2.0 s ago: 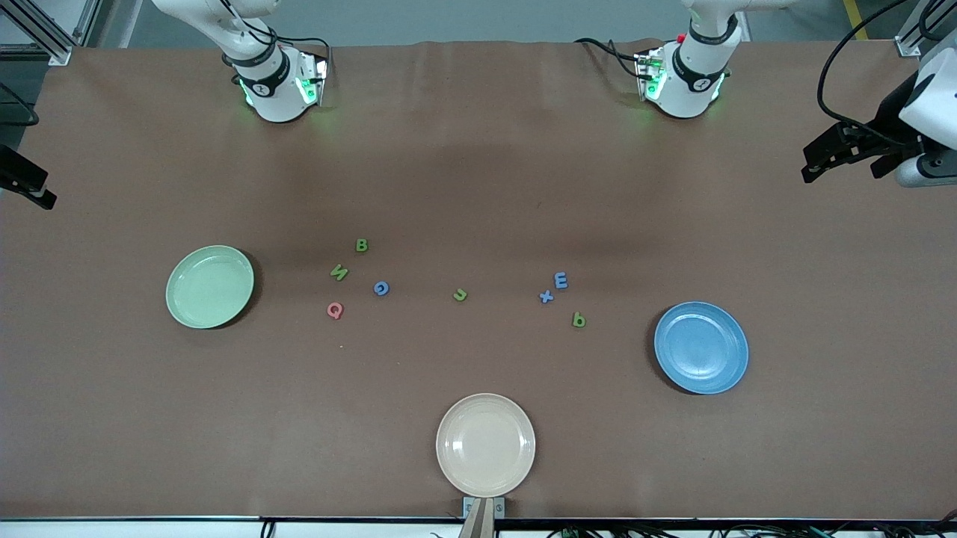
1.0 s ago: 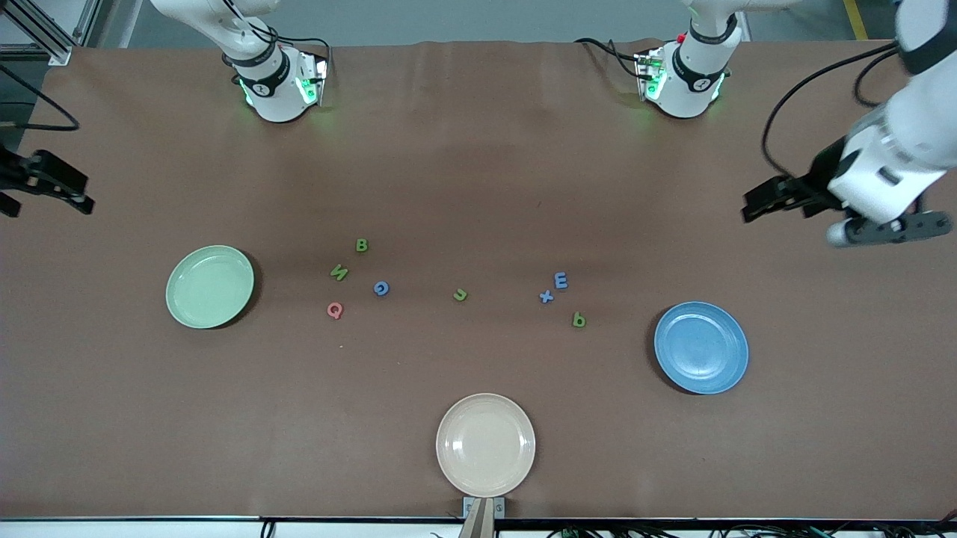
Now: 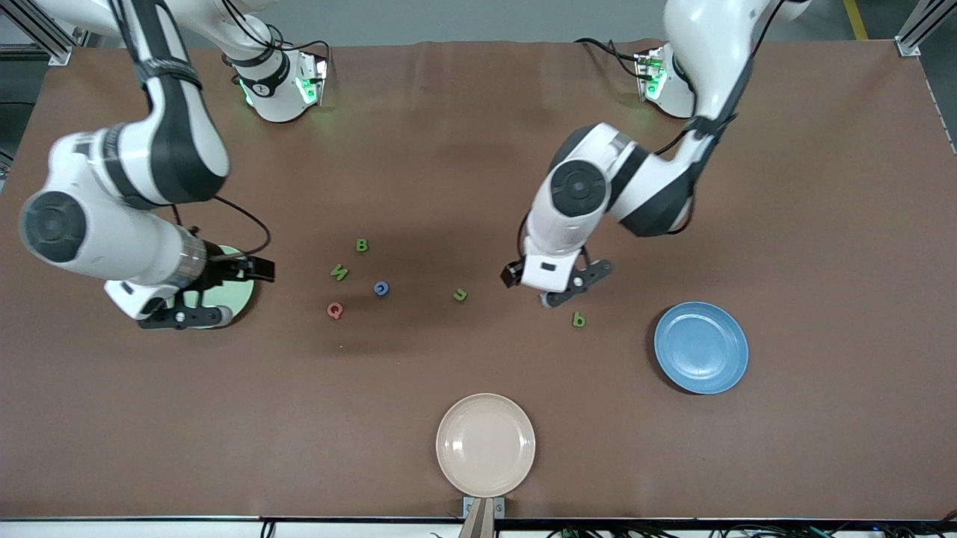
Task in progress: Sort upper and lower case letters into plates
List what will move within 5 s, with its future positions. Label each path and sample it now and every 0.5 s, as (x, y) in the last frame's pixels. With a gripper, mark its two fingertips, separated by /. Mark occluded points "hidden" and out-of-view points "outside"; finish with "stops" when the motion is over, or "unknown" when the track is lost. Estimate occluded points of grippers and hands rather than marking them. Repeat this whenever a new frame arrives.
robot's left gripper: (518, 281)/(556, 258) (466, 301)/(491, 275) (460, 305)/(479, 281) (458, 308)/(475, 286) (456, 308)/(473, 289) (457, 303)/(465, 294) (466, 316)/(474, 308) (535, 350)/(545, 341) (655, 356)/(667, 349) (703, 346)/(715, 340) (699, 351)/(728, 337)
robot's right gripper: (223, 280)/(270, 276) (283, 294)/(324, 292) (309, 299)/(348, 299) (319, 311)/(351, 311) (324, 311)/(349, 311) (328, 311)/(344, 311) (326, 309)/(341, 309) (234, 288)/(250, 285) (174, 280)/(189, 277) (190, 280)/(205, 276) (201, 276)/(215, 272)

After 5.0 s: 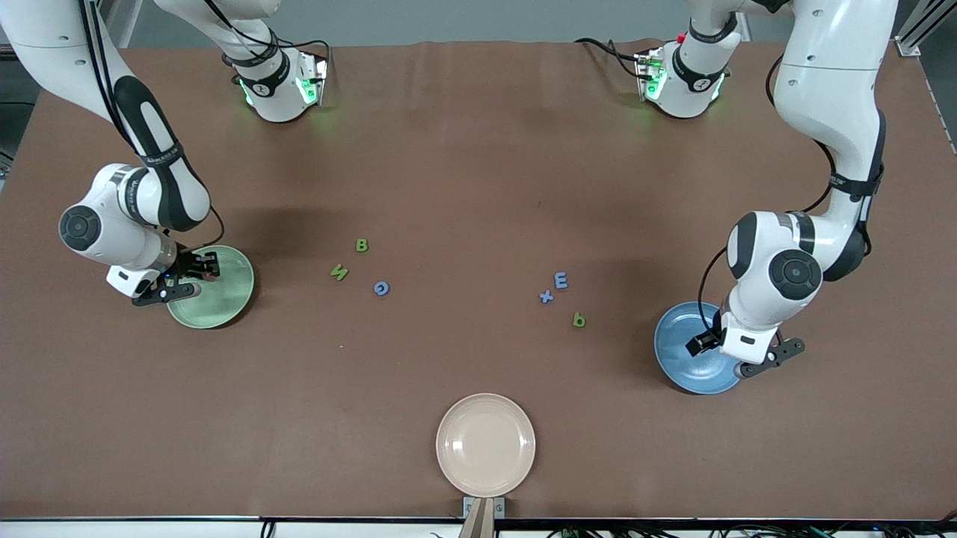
robot's left gripper: (698, 352)/(728, 337) (629, 350)/(661, 325) (589, 334)/(612, 309) (574, 329)/(593, 310) (574, 326)/(589, 313) (575, 326)/(584, 318) (621, 347)/(631, 339) (710, 349)/(722, 343) (712, 350)/(730, 341) (692, 361)/(726, 339) (609, 316)/(640, 289)
robot's right gripper: (202, 276)/(216, 272) (201, 275)/(222, 270) (206, 269)/(242, 268) (274, 258)/(304, 274) (316, 268)/(342, 287) (328, 268)/(352, 287) (334, 266)/(351, 280) (337, 267)/(347, 275) (329, 259)/(340, 266) (242, 272)/(255, 275) (189, 281)/(203, 280)

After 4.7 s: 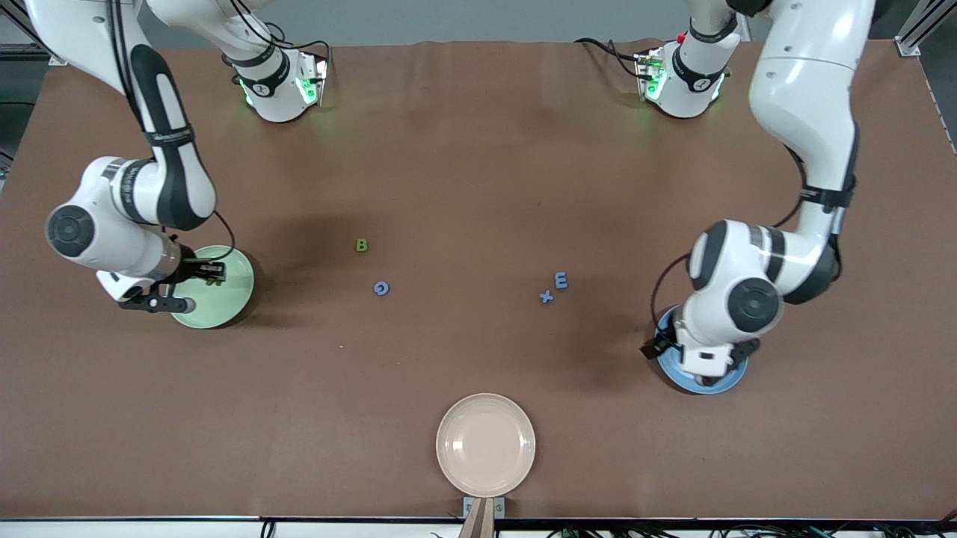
blue letter m: (561, 279) hidden hidden hidden hidden hidden hidden hidden hidden (677, 339) (677, 339)
robot's left gripper: (650, 346)/(682, 320) (576, 293)/(608, 270) (542, 281)/(569, 267) (541, 281)/(566, 273) (550, 287)/(569, 281) (556, 288)/(566, 284) (576, 307)/(587, 303) (667, 344)/(678, 339) (675, 347)/(699, 337) (628, 347)/(665, 329) (547, 310)/(580, 288)
robot's right gripper: (208, 277)/(222, 277) (196, 278)/(210, 277) (211, 278)/(224, 278) (219, 280)/(232, 279) (216, 275)/(242, 273) (239, 271)/(277, 262) (299, 260)/(338, 251) (330, 254)/(368, 248) (339, 251)/(373, 247) (348, 247)/(375, 243) (352, 246)/(373, 244)

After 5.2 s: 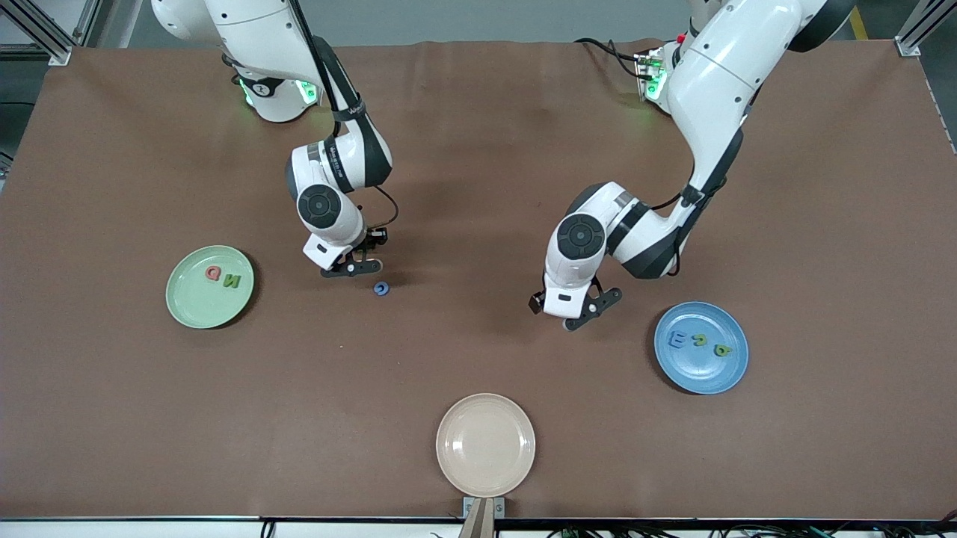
robot's left gripper: (544, 307)/(576, 285) (537, 303)/(564, 286) (538, 301)/(560, 288) (542, 301)/(553, 294) (550, 315)/(559, 309) (637, 352)/(648, 346) (682, 354)/(693, 349) (697, 359)/(717, 350) (700, 364)/(741, 346) (759, 352)/(810, 336) (811, 281)/(871, 270)
robot's right gripper: (356, 246)/(373, 244) (359, 245)/(370, 244) (332, 248)/(343, 246) (235, 273)/(247, 269) (189, 287)/(200, 282) (194, 298)/(204, 292) (192, 302)/(212, 292) (212, 296)/(249, 286) (282, 277)/(320, 282) (339, 278)/(375, 290) (363, 281)/(396, 294)

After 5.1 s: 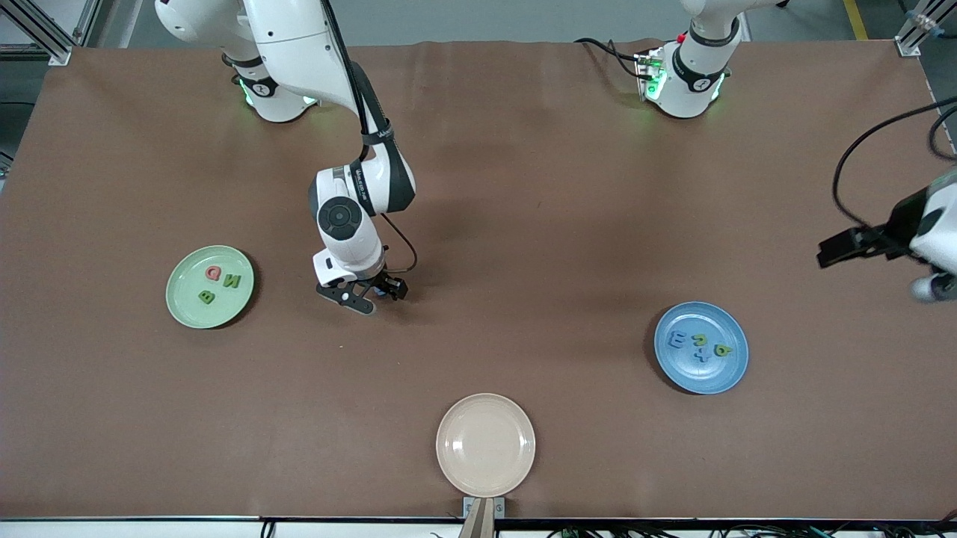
blue letter G: (381, 288) (381, 288) (381, 288) hidden hidden hidden hidden hidden (223, 300) stops
robot's left gripper: (820, 265)/(882, 257) (820, 200)/(883, 194) (816, 181)/(878, 174) (812, 181)/(874, 175) (809, 181)/(871, 175) stops
robot's right gripper: (364, 282)/(396, 295) (371, 287)/(390, 294) (375, 288)/(387, 294) (369, 282)/(382, 287) (252, 289)/(267, 288) (186, 292)/(201, 289) (206, 303)/(220, 299) (209, 305)/(229, 300) (211, 297)/(247, 289) (204, 264)/(246, 260) (167, 224)/(216, 221)

